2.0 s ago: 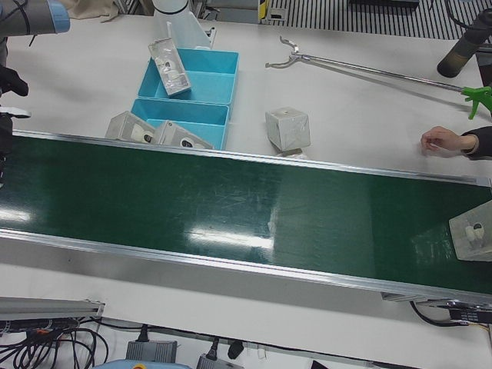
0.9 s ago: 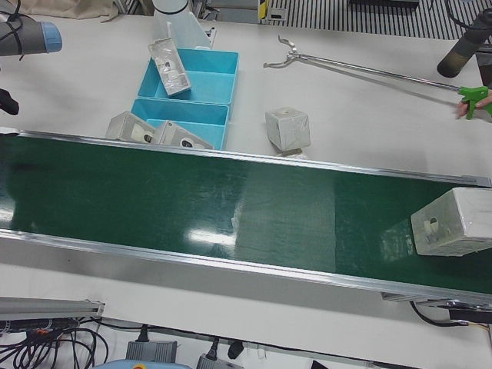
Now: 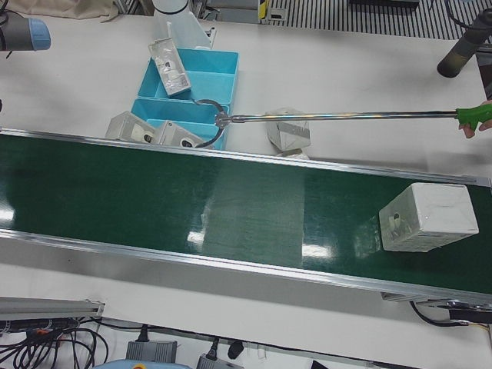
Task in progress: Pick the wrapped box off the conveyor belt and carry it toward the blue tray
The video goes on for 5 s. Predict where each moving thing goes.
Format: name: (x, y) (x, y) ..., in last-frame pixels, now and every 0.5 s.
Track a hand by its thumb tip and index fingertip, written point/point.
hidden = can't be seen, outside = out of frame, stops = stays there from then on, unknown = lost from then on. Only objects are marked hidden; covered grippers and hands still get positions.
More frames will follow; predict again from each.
large wrapped white box: (427, 218) (407, 215) (387, 213) (367, 210) (347, 208) (327, 205) (309, 203) (289, 200) (268, 198) (247, 196) (227, 194)
wrapped white box with camera picture: (181, 144) (270, 148) (359, 152) (433, 155) (439, 156) (440, 158) (434, 165) (429, 170) stops
wrapped white box with camera picture: (135, 135) (136, 136) (136, 136) (138, 133) (147, 116) (204, 113) (340, 134) (455, 151) stops
slim wrapped white box: (170, 67) (170, 67) (170, 67) (170, 67) (170, 67) (170, 67) (170, 67) (170, 67) (170, 66) (175, 69) (191, 77)
metal reacher tool with green handle: (357, 116) (362, 108) (366, 99) (363, 94) (331, 105) (322, 105) (352, 88) (369, 74) (320, 78) (293, 80) (305, 79)
black and white robot hand: (1, 106)/(2, 129) (7, 106)/(11, 129) (13, 107)/(20, 129) (18, 107)/(27, 129) (17, 108)/(26, 129) (17, 109)/(26, 130) (17, 109)/(26, 130) (17, 109)/(26, 130) (19, 110)/(28, 127) (20, 111)/(29, 126) (19, 115)/(29, 131)
human hand on the left: (480, 128)/(460, 126) (483, 121)/(466, 121) (486, 115)/(472, 116) (483, 113)/(472, 114) (448, 128)/(442, 126) (437, 131)/(432, 129) (466, 114)/(458, 115) (481, 101)/(471, 104) (422, 110)/(417, 109) (389, 113)/(386, 110) (408, 106)/(399, 102)

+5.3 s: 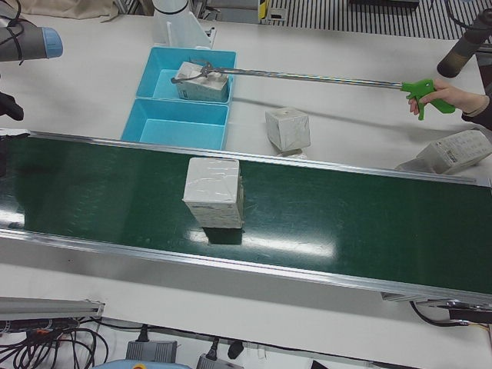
large wrapped white box: (214, 192) (195, 190) (177, 188) (158, 186) (141, 184) (124, 182) (106, 180) (88, 178) (70, 175) (55, 174) (41, 172)
slim wrapped white box: (202, 82) (194, 81) (185, 79) (178, 78) (178, 78) (177, 79) (176, 80) (176, 73) (177, 55) (215, 69) (283, 112)
metal reacher tool with green handle: (314, 78) (320, 74) (326, 69) (329, 66) (318, 68) (307, 70) (308, 68) (310, 64) (308, 58) (317, 58) (334, 63)
black and white robot hand: (19, 117)/(29, 135) (15, 117)/(23, 135) (11, 117)/(18, 135) (7, 117)/(14, 135) (10, 118)/(17, 136) (12, 120)/(21, 138) (14, 120)/(22, 139) (15, 120)/(23, 139) stops
human hand on the left: (421, 101)/(407, 97) (425, 91)/(415, 88) (430, 81)/(422, 79) (431, 73)/(426, 72) (416, 75)/(411, 74) (400, 76)/(396, 75) (399, 74)/(399, 74) (403, 74)/(405, 75) (406, 77)/(407, 79) (416, 81)/(416, 78) (431, 83)/(431, 74)

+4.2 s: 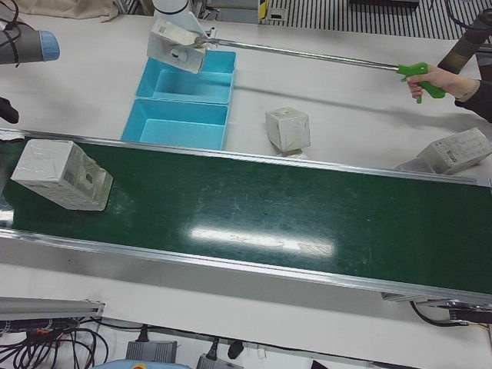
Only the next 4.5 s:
large wrapped white box: (62, 175) (48, 173) (34, 171) (26, 166) (45, 143) (63, 121) (82, 99) (106, 79) (130, 59) (167, 93)
wrapped white box with camera picture: (429, 170) (429, 170) (429, 170) (431, 169) (441, 163) (452, 157) (460, 152) (457, 153) (454, 153) (446, 152)
wrapped white box with camera picture: (455, 151) (455, 151) (455, 151) (453, 149) (441, 138) (429, 126) (419, 116) (419, 115) (420, 115) (411, 122)
slim wrapped white box: (178, 46) (245, 89) (313, 131) (369, 166) stops
metal reacher tool with green handle: (307, 55) (324, 60) (341, 65) (355, 68) stops
black and white robot hand: (15, 120)/(24, 139) (17, 121)/(25, 140) (19, 122)/(27, 141) (22, 120)/(29, 140) (32, 100)/(37, 132) (42, 81)/(45, 123) (54, 63)/(56, 113) (76, 52)/(83, 96) (98, 40)/(111, 78) (114, 43)/(119, 74)
human hand on the left: (408, 79)/(407, 81) (423, 82)/(423, 76) (437, 85)/(438, 72) (448, 89)/(450, 71) (444, 101)/(444, 83) (441, 112)/(439, 96) (437, 122)/(435, 107) (437, 122)/(437, 108) (437, 122)/(438, 109) (429, 117)/(427, 118)

